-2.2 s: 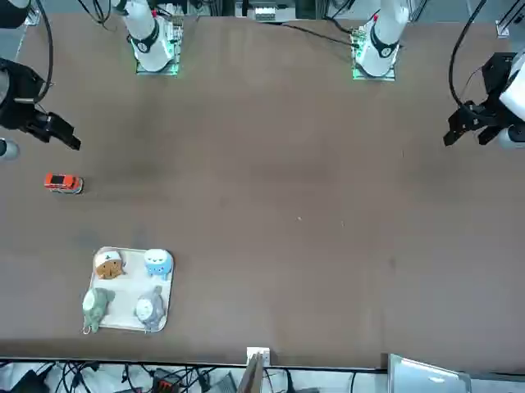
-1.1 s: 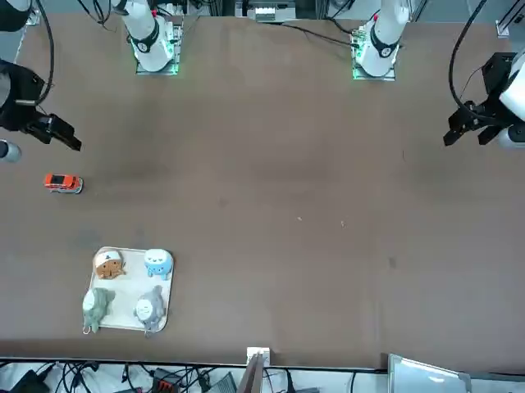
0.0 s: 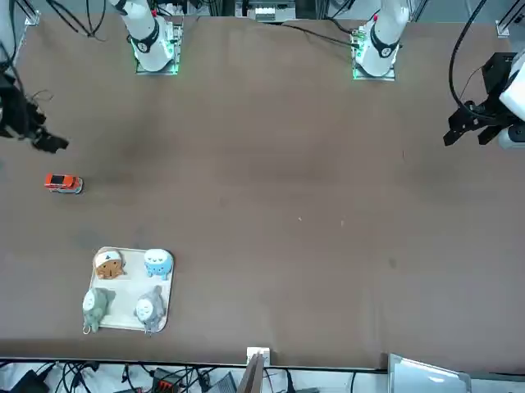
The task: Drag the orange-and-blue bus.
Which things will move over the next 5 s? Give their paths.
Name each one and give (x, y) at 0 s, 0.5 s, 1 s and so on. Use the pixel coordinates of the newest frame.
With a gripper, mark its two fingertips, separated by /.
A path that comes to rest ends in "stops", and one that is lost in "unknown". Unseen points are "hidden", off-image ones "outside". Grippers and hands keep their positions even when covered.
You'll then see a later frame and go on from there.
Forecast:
orange-and-blue toy bus: (64, 183) (64, 183) (64, 183) (64, 183) (64, 183) (64, 183) (64, 183) (67, 184) (69, 185) (76, 187) (95, 190)
left gripper: (55, 152)/(67, 144) (20, 174)/(37, 165) (27, 194)/(43, 187) (33, 195)/(48, 189) (39, 196)/(53, 190) (45, 196)/(58, 192) (48, 195)/(62, 190) (50, 195)/(64, 189) (52, 196)/(66, 189) (59, 198)/(72, 189) (80, 202)/(91, 191)

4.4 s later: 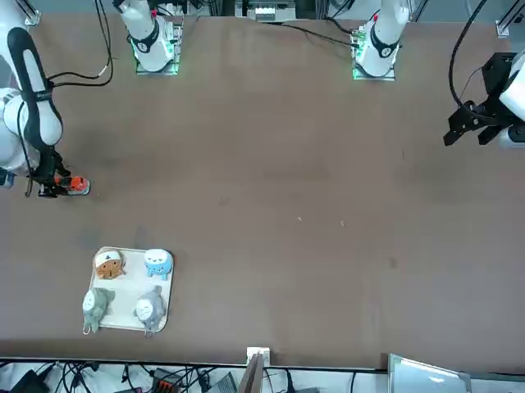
orange-and-blue toy bus: (71, 186) (90, 189) (109, 192) (127, 195) (146, 196) (167, 196) (182, 196) (192, 196) (198, 196) (199, 194) (199, 191)
left gripper: (54, 196)/(67, 188) (75, 201)/(86, 190) (95, 206)/(105, 192) (116, 210)/(124, 194) (135, 210)/(144, 195) (157, 210)/(166, 195) (173, 209)/(180, 195) (182, 209)/(190, 195) (188, 211)/(196, 195) (190, 215)/(197, 196) (189, 215)/(196, 196)

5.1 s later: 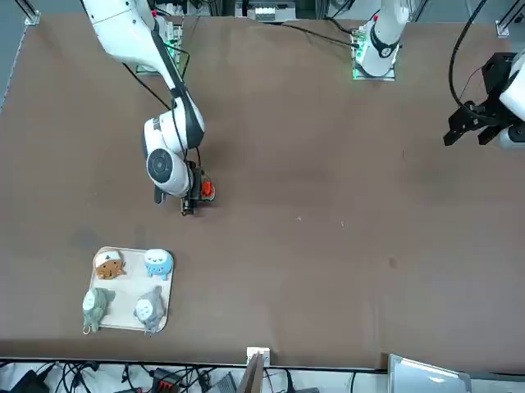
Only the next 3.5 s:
left gripper: (188, 214)/(195, 196) (184, 209)/(191, 196) (177, 203)/(184, 195) (152, 192)/(162, 184) (111, 172)/(117, 162) (82, 148)/(84, 142) (69, 137)/(79, 130) (46, 129)/(81, 124)

